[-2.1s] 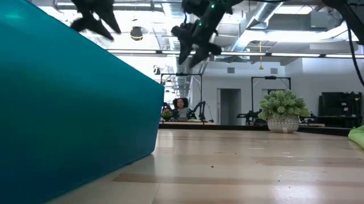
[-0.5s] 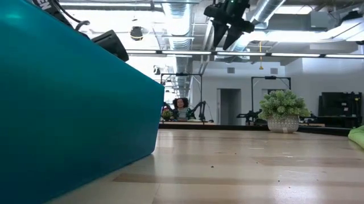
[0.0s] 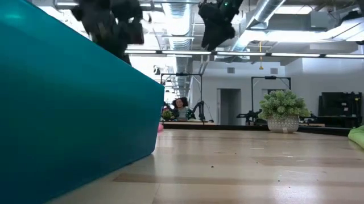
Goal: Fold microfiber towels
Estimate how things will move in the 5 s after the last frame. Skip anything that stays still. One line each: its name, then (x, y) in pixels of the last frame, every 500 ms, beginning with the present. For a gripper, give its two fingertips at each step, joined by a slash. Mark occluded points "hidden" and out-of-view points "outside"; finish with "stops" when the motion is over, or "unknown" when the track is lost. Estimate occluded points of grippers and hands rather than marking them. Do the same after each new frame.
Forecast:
pink microfiber towel: (134, 121) (130, 116) (130, 116) (130, 116) (133, 115) (142, 105) (159, 80) (169, 81) (176, 100) (182, 118) (186, 126)
robot's left gripper: (125, 83)/(125, 83) (75, 67)/(75, 67) (70, 67)/(70, 67) (73, 69)/(73, 69) (76, 71)/(76, 71) (86, 62)/(86, 62) (127, 24)/(127, 24) (135, 26)/(135, 26) (136, 60)/(136, 60) (140, 81)/(140, 81) (141, 81)/(141, 81)
robot's right gripper: (203, 47)/(208, 51) (163, 68)/(165, 73) (140, 114)/(144, 114) (142, 133)/(146, 131) (148, 123)/(149, 123) (171, 93)/(171, 93) (188, 42)/(188, 44) (199, 41)/(200, 42) (209, 82)/(209, 83) (221, 114)/(221, 115) (223, 120)/(221, 121)

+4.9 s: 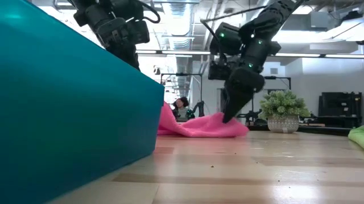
pink microfiber towel: (186, 126) (186, 125) (186, 125) (177, 117) (164, 107) (150, 108) (146, 113) (146, 114) (149, 115) (151, 117) (152, 120)
robot's left gripper: (142, 81)/(142, 81) (139, 82)/(139, 82) (137, 83)/(137, 83) (139, 82)/(139, 82) (151, 44)/(151, 44) (144, 54)/(144, 54) (142, 62)/(142, 62) (138, 64)/(138, 64) (137, 65)/(137, 65) (129, 65)/(129, 65) (122, 79)/(122, 79)
robot's right gripper: (225, 122)/(223, 123) (223, 109)/(222, 111) (224, 111)/(222, 111) (220, 104)/(220, 104) (220, 55)/(220, 55) (205, 59)/(207, 61) (145, 91)/(154, 94) (133, 117)/(143, 118) (154, 129)/(155, 129) (184, 113)/(184, 113) (153, 102)/(161, 105)

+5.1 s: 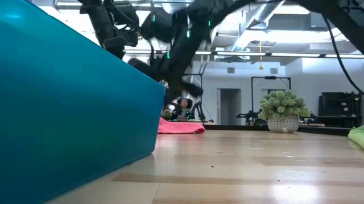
pink microfiber towel: (152, 120) (152, 120) (152, 120) (152, 120) (153, 117) (163, 101) (172, 85) (174, 85) (179, 86) (185, 95) (187, 93)
robot's left gripper: (122, 79)/(122, 79) (121, 80)/(121, 80) (122, 80)/(122, 80) (122, 80)/(122, 80) (123, 80)/(123, 80) (121, 80)/(121, 80) (134, 48)/(134, 48) (135, 43)/(135, 43) (135, 54)/(135, 54) (142, 68)/(142, 68) (144, 60)/(144, 60)
robot's right gripper: (147, 109)/(157, 112) (141, 119)/(154, 125) (145, 122)/(157, 127) (136, 125)/(150, 132) (141, 123)/(149, 128) (153, 87)/(153, 88) (209, 57)/(209, 57) (214, 59)/(214, 59) (214, 57)/(214, 57) (218, 68)/(218, 68) (223, 67)/(223, 67)

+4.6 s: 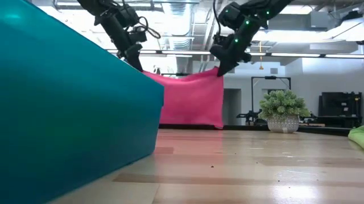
pink microfiber towel: (184, 101) (187, 91) (185, 97) (179, 113) (181, 117) (182, 117) (183, 118) (183, 120) (183, 128) stops
robot's left gripper: (141, 72)/(141, 72) (144, 58)/(144, 58) (142, 78)/(142, 78) (124, 92)/(124, 92) (121, 96)/(121, 96) (133, 106)/(133, 106) (135, 111)/(135, 111) (137, 109)/(137, 109) (138, 108)/(139, 109) (139, 82)/(142, 80) (136, 82)/(138, 79)
robot's right gripper: (219, 76)/(219, 76) (224, 66)/(224, 66) (222, 86)/(222, 86) (221, 99)/(221, 99) (229, 108)/(229, 108) (231, 110)/(232, 110) (231, 109)/(233, 110) (232, 108)/(235, 109) (227, 104)/(233, 107) (224, 99)/(230, 101) (225, 97)/(230, 97)

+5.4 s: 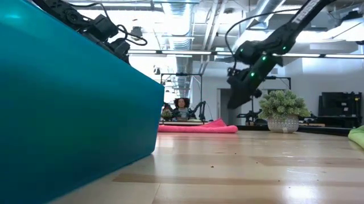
pink microfiber towel: (183, 128) (183, 128) (183, 128) (183, 128) (183, 128) (188, 127) (191, 128) stops
robot's left gripper: (135, 83)/(138, 80) (135, 83)/(137, 81) (134, 84)/(137, 81) (134, 84)/(137, 81) (134, 84)/(137, 81) (132, 87)/(134, 85) (131, 97)/(133, 95) (147, 99)/(149, 97) (155, 112)/(156, 112) (148, 128)/(148, 128) (135, 139)/(135, 139)
robot's right gripper: (228, 108)/(232, 109) (217, 118)/(220, 118) (215, 121)/(217, 121) (218, 121)/(219, 121) (219, 122)/(219, 122) (222, 117)/(222, 117) (226, 122)/(226, 122) (228, 123)/(232, 122) (225, 121)/(229, 122) (233, 133)/(235, 133) (233, 137)/(235, 137)

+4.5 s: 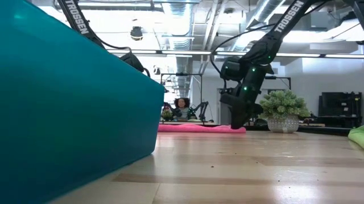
pink microfiber towel: (191, 129) (190, 131) (191, 132) (195, 133) (199, 134) (200, 134) (200, 134) (200, 134) (198, 134) (196, 133) (192, 131)
robot's left gripper: (148, 128)/(148, 128) (135, 139)/(135, 139) (106, 137)/(106, 137) (124, 106)/(124, 106) (148, 105)/(148, 105) (150, 136)/(150, 136) (154, 133)/(154, 133) (161, 128)/(161, 128) (181, 104)/(181, 104) (181, 113)/(181, 113) (180, 114)/(180, 114)
robot's right gripper: (233, 133)/(235, 133) (233, 137)/(235, 137) (248, 144)/(250, 144) (246, 117)/(250, 119) (246, 127)/(251, 129) (254, 135)/(259, 136) (266, 116)/(275, 119) (270, 127)/(294, 136) (273, 137)/(290, 141) (276, 137)/(281, 138) (246, 108)/(248, 109)

